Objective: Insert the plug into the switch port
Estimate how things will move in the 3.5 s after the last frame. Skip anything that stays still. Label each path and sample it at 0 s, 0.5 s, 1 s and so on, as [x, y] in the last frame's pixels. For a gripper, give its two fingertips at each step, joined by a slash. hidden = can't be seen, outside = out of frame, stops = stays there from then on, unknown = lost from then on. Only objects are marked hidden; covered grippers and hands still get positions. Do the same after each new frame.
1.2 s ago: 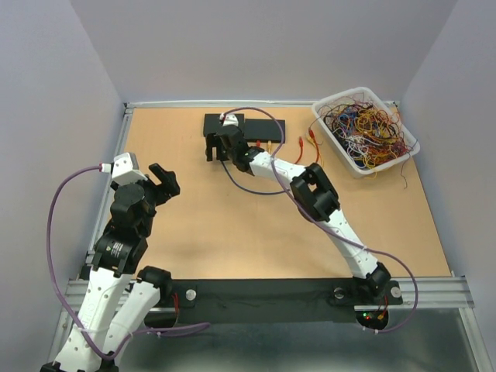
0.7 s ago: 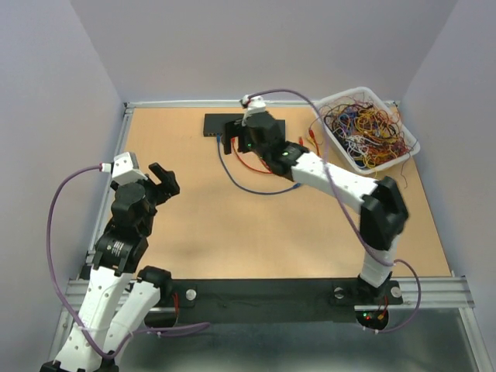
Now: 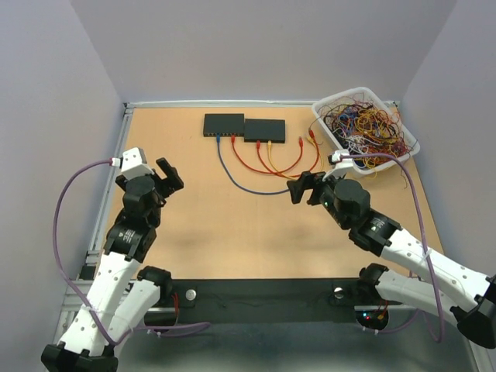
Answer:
left gripper: [160, 160]/[118, 179] [169, 166]/[130, 184] [173, 169]/[136, 184] [175, 168]/[136, 179] stops
right gripper: [295, 203]/[310, 204] [293, 204]/[308, 204] [292, 206]/[307, 206] [293, 210]/[307, 210] [292, 214]/[306, 213] stops

